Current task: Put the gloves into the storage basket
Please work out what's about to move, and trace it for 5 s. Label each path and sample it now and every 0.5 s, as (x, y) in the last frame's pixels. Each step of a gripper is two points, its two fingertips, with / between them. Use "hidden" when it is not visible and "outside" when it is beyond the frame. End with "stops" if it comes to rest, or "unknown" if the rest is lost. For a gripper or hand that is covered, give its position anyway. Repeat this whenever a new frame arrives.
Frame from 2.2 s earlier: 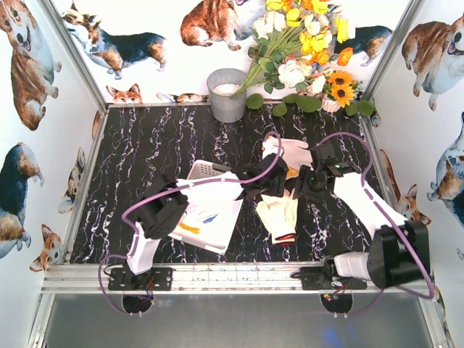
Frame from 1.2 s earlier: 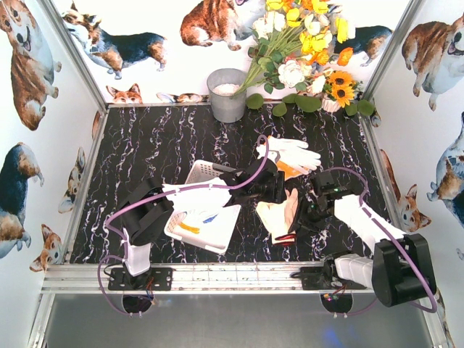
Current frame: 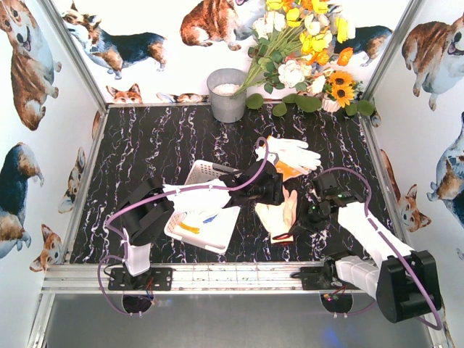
robot's left gripper: (273, 197)/(283, 199) (278, 202)/(284, 203) (275, 210)/(277, 210) (263, 201)/(268, 202) (272, 206)/(273, 207) (271, 217)/(271, 217) (272, 220)/(272, 220) (272, 223)/(272, 223) (272, 223)/(272, 223) (270, 223)/(270, 223) (268, 226)/(268, 226)
robot's right gripper: (290, 232)/(290, 232) (288, 239)/(288, 239) (288, 231)/(295, 235) (286, 208)/(291, 211) (276, 198)/(278, 200) (274, 193)/(277, 195) (273, 192)/(277, 194) (270, 195)/(273, 196) (270, 196)/(273, 197) (269, 196)/(269, 196) (266, 194)/(266, 194)

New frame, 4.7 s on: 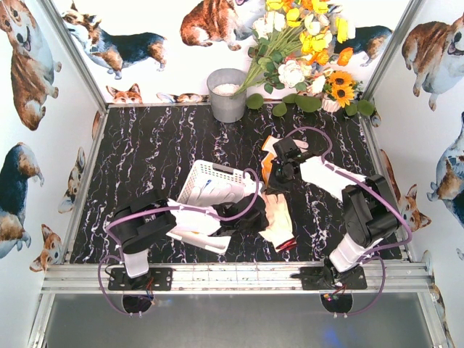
robot's left gripper: (269, 224)/(269, 224) (263, 225)/(269, 227) (261, 203)/(268, 203) (263, 200)/(268, 200) (278, 217)/(280, 217) (278, 221)/(280, 221) (272, 212)/(280, 216) (270, 228)/(281, 246) (272, 232)/(276, 238) (271, 232)/(271, 232) (272, 233)/(272, 233)
robot's right gripper: (267, 193)/(267, 193) (263, 194)/(268, 196) (280, 197)/(293, 202) (281, 235)/(295, 241) (283, 243)/(295, 248) (285, 245)/(290, 247) (285, 241)/(285, 241) (279, 234)/(280, 234) (279, 234)/(280, 235) (276, 219)/(294, 234) (267, 219)/(282, 237)

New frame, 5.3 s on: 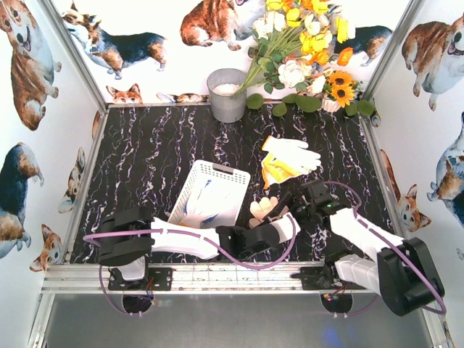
cream glove with red cuff: (268, 221) (268, 224) (267, 208) (248, 192) (221, 181) (206, 185) (203, 186) stops
robot's left gripper: (274, 232)/(274, 233) (274, 233)/(275, 233) (268, 220)/(268, 220) (235, 199)/(235, 200) (202, 197)/(202, 197) (186, 201)/(186, 201) (183, 201)/(183, 201) (179, 199)/(179, 204) (178, 189)/(179, 214) (175, 180)/(186, 205) (154, 162)/(178, 174)
robot's right gripper: (264, 219)/(277, 236) (264, 226)/(267, 230) (266, 205)/(266, 206) (243, 186)/(244, 186) (216, 184)/(217, 184) (201, 187)/(201, 187) (198, 188)/(198, 188) (196, 188)/(197, 188) (200, 189)/(200, 189) (200, 189)/(201, 189) (202, 192)/(203, 192)

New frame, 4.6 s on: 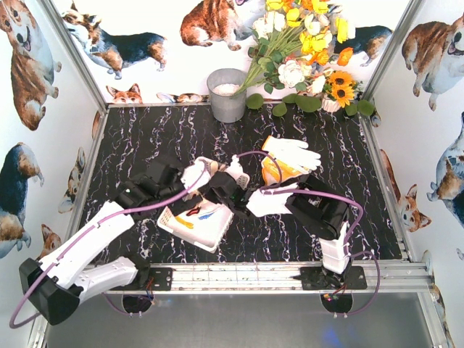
cream glove with red cuff: (204, 188) (203, 189) (202, 190) (203, 196) stops
robot's left gripper: (173, 178)/(187, 201) (150, 160)/(175, 168) (151, 165)/(176, 171) (152, 166)/(177, 172) (152, 166)/(177, 172) (152, 166)/(177, 172) (152, 167)/(177, 172) (156, 169)/(180, 172) (166, 178)/(183, 176) (192, 210)/(197, 209) (197, 221)/(198, 221)
robot's right gripper: (201, 190)/(202, 190) (201, 190)/(202, 191) (196, 186)/(196, 186) (193, 191)/(198, 193) (196, 193)/(211, 197) (201, 196)/(210, 198) (206, 202)/(207, 203) (202, 204)/(209, 206) (213, 181)/(226, 184) (246, 183)/(258, 185) (260, 188)/(272, 191)

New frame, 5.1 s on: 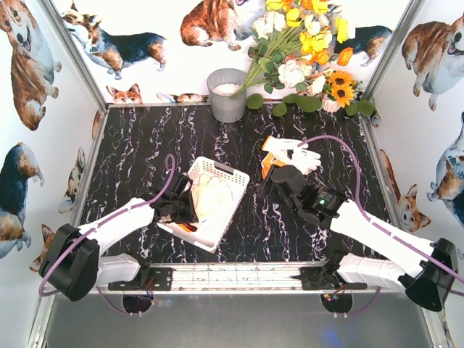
white glove with yellow palm: (285, 166) (285, 166) (285, 166) (282, 170) (275, 182) (287, 196) (270, 241) (267, 246) (266, 242) (264, 228) (264, 222)
white glove with yellow palm: (292, 154) (292, 154) (292, 154) (286, 160) (265, 179) stops
robot's left gripper: (197, 221)/(198, 221) (188, 191)/(206, 188) (171, 177)/(196, 173) (167, 179)/(192, 175) (168, 181)/(192, 177) (167, 181)/(191, 178) (178, 185)/(200, 185) (201, 198)/(220, 202) (202, 195)/(221, 198) (197, 193)/(216, 196) (194, 192)/(214, 195)
robot's right gripper: (260, 188)/(272, 190) (274, 184)/(287, 186) (258, 181)/(271, 180) (262, 177)/(262, 177) (277, 174)/(277, 174) (288, 178)/(288, 178) (258, 246)/(273, 241) (273, 242)/(278, 243) (279, 237)/(281, 238) (271, 218)/(274, 217) (266, 200)/(277, 198)

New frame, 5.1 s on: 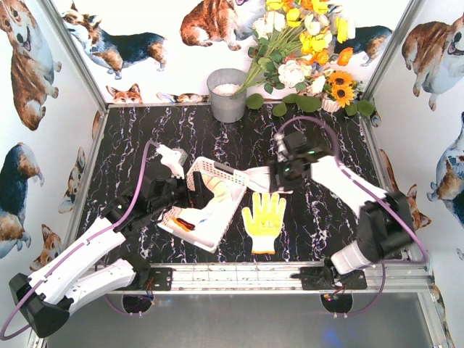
white glove with yellow palm: (264, 180) (264, 180) (264, 180) (285, 166) (274, 172) (277, 171) (276, 180) (263, 184) (256, 201) (254, 201) (252, 199)
robot's left gripper: (193, 191)/(213, 194) (190, 186)/(211, 189) (190, 185)/(211, 188) (202, 166)/(223, 173) (240, 171)/(254, 185) (264, 187)/(270, 192) (266, 189)/(266, 190) (261, 193)/(261, 193) (263, 197)/(263, 197) (259, 191)/(259, 191) (259, 187)/(259, 187)
robot's right gripper: (271, 192)/(283, 191) (281, 191)/(291, 197) (278, 190)/(280, 192) (276, 148)/(276, 148) (280, 151)/(280, 151) (279, 153)/(279, 153) (278, 155)/(278, 155) (279, 162)/(291, 174) (269, 186)/(280, 198) (272, 208)/(286, 207) (258, 210)/(276, 198)

